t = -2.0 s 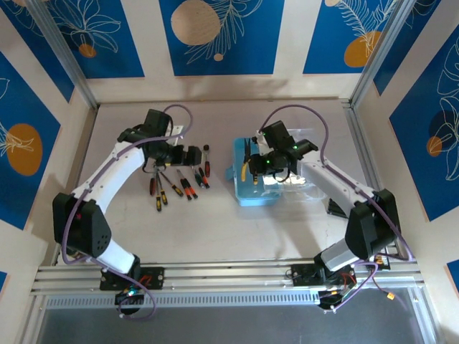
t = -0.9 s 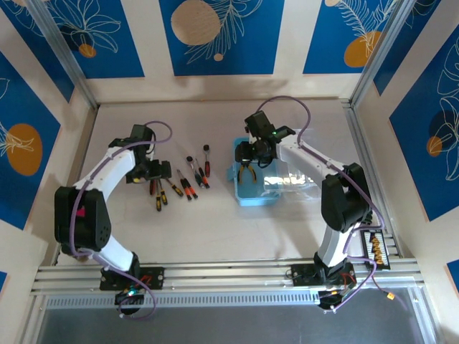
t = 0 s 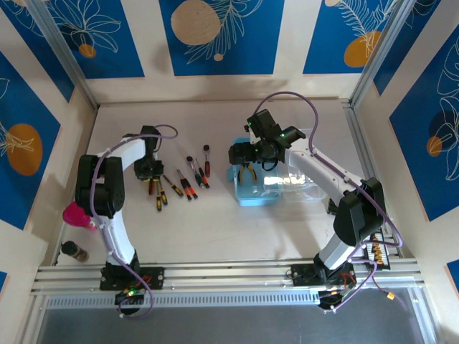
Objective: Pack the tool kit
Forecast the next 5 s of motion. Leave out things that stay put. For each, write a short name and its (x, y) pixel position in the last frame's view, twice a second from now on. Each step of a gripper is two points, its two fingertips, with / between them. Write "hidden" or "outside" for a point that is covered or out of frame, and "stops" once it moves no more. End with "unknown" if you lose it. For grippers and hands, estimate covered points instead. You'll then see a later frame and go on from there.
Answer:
red-handled ratchet: (152, 178) (150, 177) (173, 145) (222, 146) (237, 149) (253, 150) (267, 151) (273, 156) (277, 159) (281, 159) (284, 159)
robot's left gripper: (150, 180)/(154, 180) (148, 178)/(151, 178) (173, 148)/(175, 148) (224, 148)/(226, 147) (236, 152)/(237, 152) (236, 151)/(240, 150) (179, 144)/(200, 139) (157, 164)/(181, 162) stops
robot's right gripper: (236, 158)/(260, 156) (238, 158)/(263, 156) (232, 154)/(255, 153) (225, 139)/(242, 141) (229, 135)/(237, 137) (234, 134)/(237, 135) (268, 139)/(272, 139) (271, 148)/(274, 147) (277, 148)/(280, 146) (276, 146)/(282, 145) (266, 145)/(289, 138)

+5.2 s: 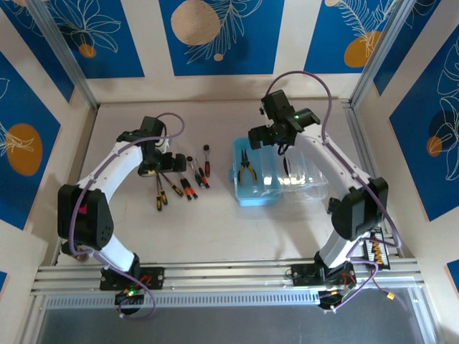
yellow and black handled file: (170, 182) (170, 182) (170, 182) (170, 182) (173, 175) (177, 163) (222, 140) (230, 137) (242, 132) (275, 136) (298, 152)
robot's left gripper: (156, 171)/(181, 169) (172, 179)/(184, 178) (170, 183)/(181, 182) (171, 187)/(179, 187) (174, 186)/(174, 186) (178, 169)/(178, 169) (221, 147)/(221, 147) (232, 144)/(232, 144) (230, 144)/(232, 144) (174, 129)/(196, 125) (148, 160)/(174, 158)
robot's right gripper: (257, 142)/(284, 135) (248, 153)/(273, 147) (248, 154)/(273, 149) (248, 155)/(272, 150) (249, 155)/(274, 150) (251, 155)/(276, 150) (233, 152)/(249, 150) (227, 153)/(235, 153) (234, 153)/(234, 153) (286, 148)/(286, 148) (301, 169)/(302, 169)

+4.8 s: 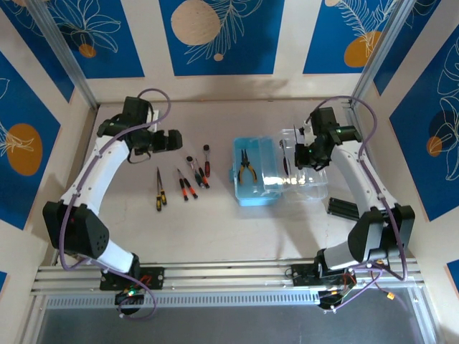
yellow and black handled file: (298, 148) (298, 158) stops
orange and black screwdriver: (182, 186) (182, 186) (182, 186) (182, 186) (182, 186) (181, 186) (179, 186) (177, 186) (205, 153) (229, 127) (231, 128)
robot's left gripper: (153, 148)/(178, 144) (146, 165)/(172, 163) (145, 167)/(171, 165) (143, 182)/(169, 180) (158, 183)/(177, 183) (171, 187)/(184, 187) (175, 187)/(179, 187) (177, 186)/(177, 186) (203, 140)/(203, 140) (231, 126)/(231, 126) (236, 130)/(236, 130)
robot's right gripper: (300, 163)/(300, 163) (301, 172)/(302, 171) (296, 165)/(312, 164) (276, 161)/(303, 157) (270, 163)/(296, 158) (270, 163)/(295, 158) (269, 163)/(295, 158) (269, 162)/(294, 158) (249, 151)/(271, 147) (234, 147)/(244, 144) (232, 144)/(236, 143)

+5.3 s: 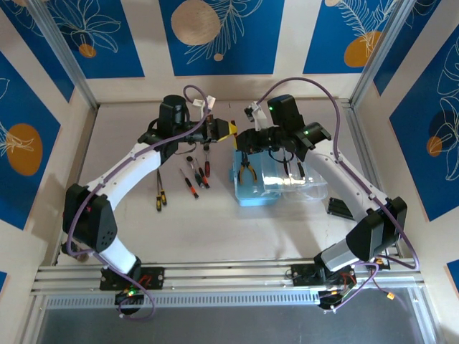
orange and black screwdriver: (233, 128) (264, 130) (316, 144) (315, 155) (314, 161) stops
robot's left gripper: (235, 132)/(236, 131) (183, 131)/(205, 126) (148, 163)/(174, 162) (149, 165)/(174, 164) (150, 165)/(175, 164) (154, 171)/(178, 167) (179, 166)/(200, 165) (180, 164)/(193, 164) (188, 163)/(193, 163) (188, 164)/(192, 164) (186, 159)/(191, 159)
robot's right gripper: (235, 144)/(236, 144) (270, 141)/(271, 140) (316, 159)/(317, 159) (315, 166)/(317, 166) (313, 168)/(322, 167) (281, 155)/(308, 150) (270, 159)/(296, 154) (274, 164)/(299, 161) stops

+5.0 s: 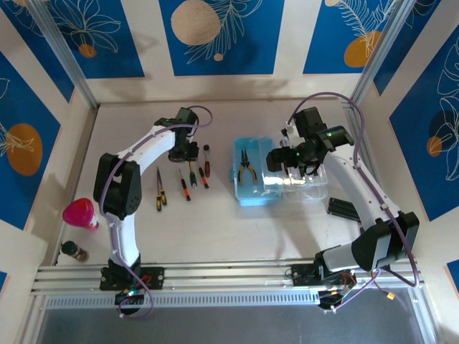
green-handled ratchet: (191, 171) (212, 162) (225, 157) (229, 157) (250, 157) (273, 161) (276, 163) stops
robot's left gripper: (186, 160)/(191, 160) (212, 148)/(216, 147) (226, 144)/(229, 143) (226, 144)/(229, 143) (202, 141)/(222, 136) (168, 155)/(192, 152) (168, 158)/(192, 155) (169, 158)/(192, 155) (167, 161)/(191, 158) (149, 181)/(167, 179) (157, 190)/(169, 188)
robot's right gripper: (273, 166)/(299, 162) (241, 168)/(264, 163) (222, 162)/(237, 162) (227, 160)/(229, 160) (244, 161)/(245, 161) (276, 170)/(278, 170) (279, 163)/(281, 162) (277, 163)/(283, 161) (259, 163)/(284, 153) (247, 164)/(273, 156) (246, 168)/(272, 159)

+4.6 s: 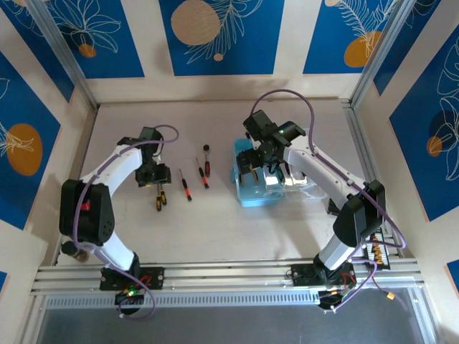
second yellow and black handled file: (161, 186) (161, 186) (165, 186) (170, 182) (189, 160) (218, 135) (238, 137) (260, 145) (283, 153) (296, 158) (297, 159)
robot's left gripper: (151, 185)/(165, 183) (159, 191)/(170, 189) (162, 193)/(170, 192) (168, 191)/(169, 191) (186, 161)/(186, 161) (226, 143)/(226, 143) (232, 143)/(232, 142) (231, 140)/(233, 140) (179, 140)/(201, 135) (160, 163)/(185, 160) (160, 163)/(185, 161)
robot's right gripper: (247, 167)/(273, 158) (246, 168)/(272, 159) (247, 167)/(272, 159) (250, 168)/(275, 161) (251, 164)/(276, 159) (230, 152)/(248, 150) (229, 151)/(232, 151) (236, 148)/(236, 148) (288, 158)/(288, 158) (302, 172)/(303, 172) (300, 173)/(301, 172)

